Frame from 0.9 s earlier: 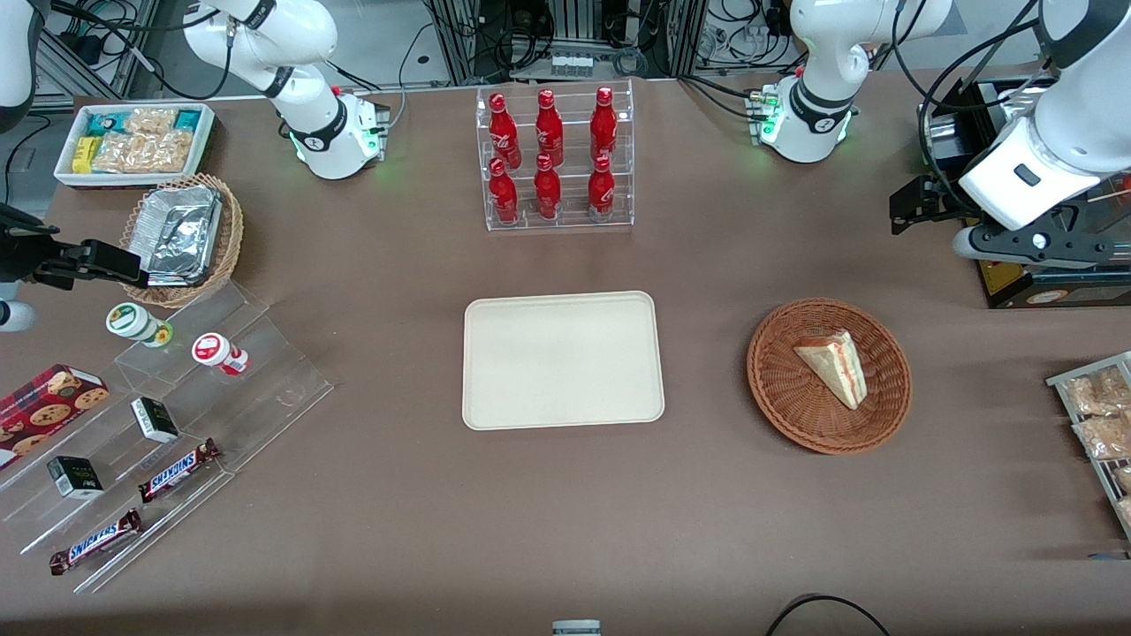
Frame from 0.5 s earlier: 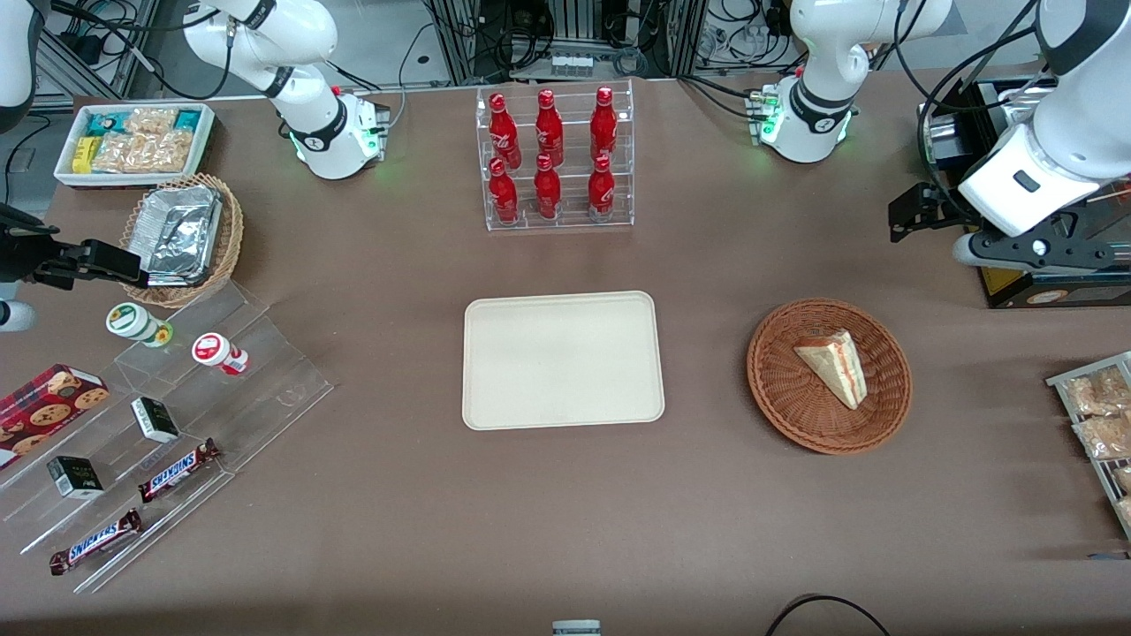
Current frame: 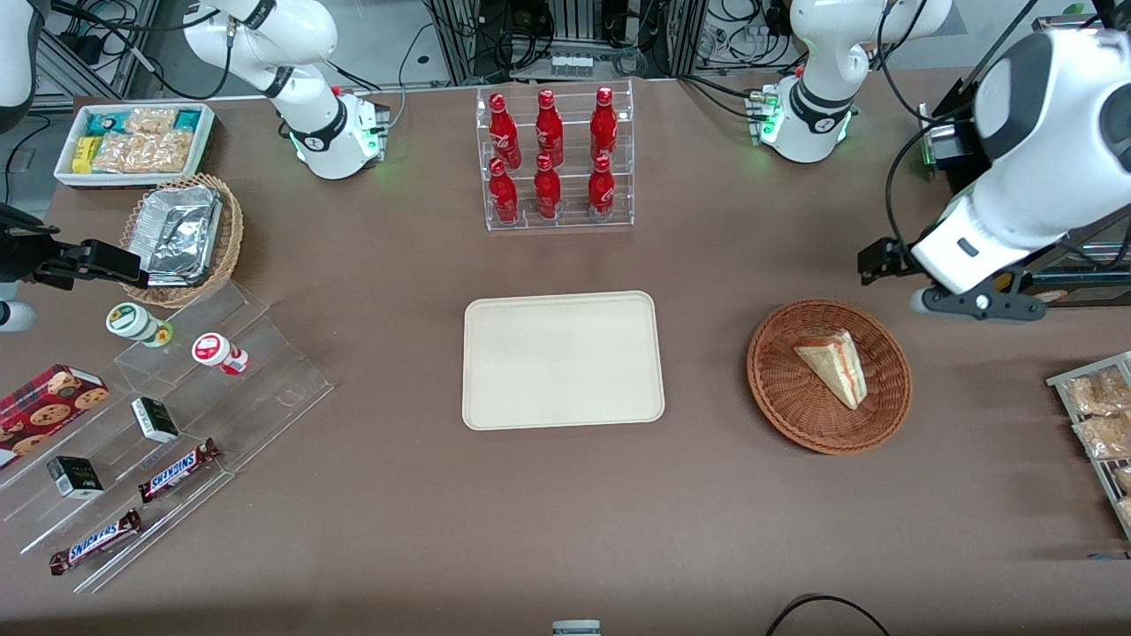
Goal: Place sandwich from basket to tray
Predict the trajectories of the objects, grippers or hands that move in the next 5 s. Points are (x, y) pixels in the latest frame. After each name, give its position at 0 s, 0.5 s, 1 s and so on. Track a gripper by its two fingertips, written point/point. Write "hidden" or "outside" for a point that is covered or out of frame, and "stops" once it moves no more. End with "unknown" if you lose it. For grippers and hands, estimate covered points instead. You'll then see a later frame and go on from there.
triangular sandwich: (836, 366) (836, 366) (836, 366) (836, 366) (836, 366) (836, 367) (837, 367) (839, 367) (839, 367) (763, 362) (670, 366)
gripper: (867, 279)/(932, 285) (841, 316)/(899, 322) (837, 332)/(891, 331) (835, 350)/(878, 327) (832, 357)/(868, 327) (823, 363)/(858, 334) (820, 365)/(854, 336) (830, 359)/(845, 346) (838, 355)/(844, 350) (758, 344)/(766, 341) (667, 342)/(676, 340)

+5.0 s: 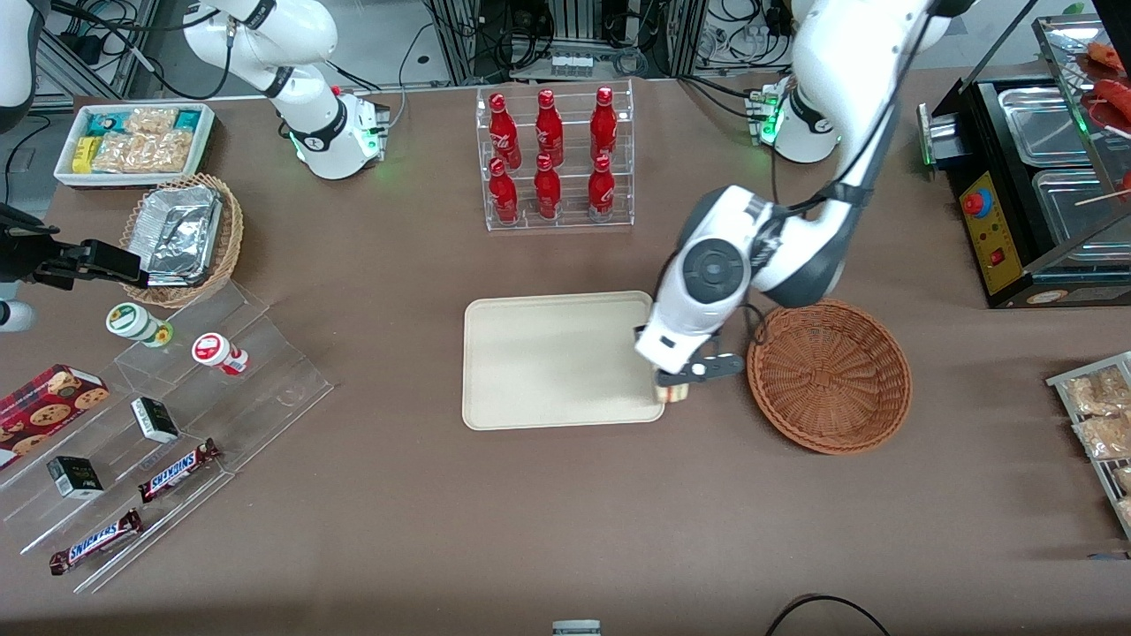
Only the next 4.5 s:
triangular sandwich: (670, 366) (599, 360) (572, 357) stops
gripper: (667, 342)/(676, 340) (594, 329)/(602, 328) (569, 335)/(577, 333) (565, 338)/(572, 336) (550, 344)/(582, 334) (539, 339)/(588, 324) (587, 330)/(641, 317) (690, 343)/(750, 335) (792, 319)/(856, 319) (869, 282)/(936, 287)

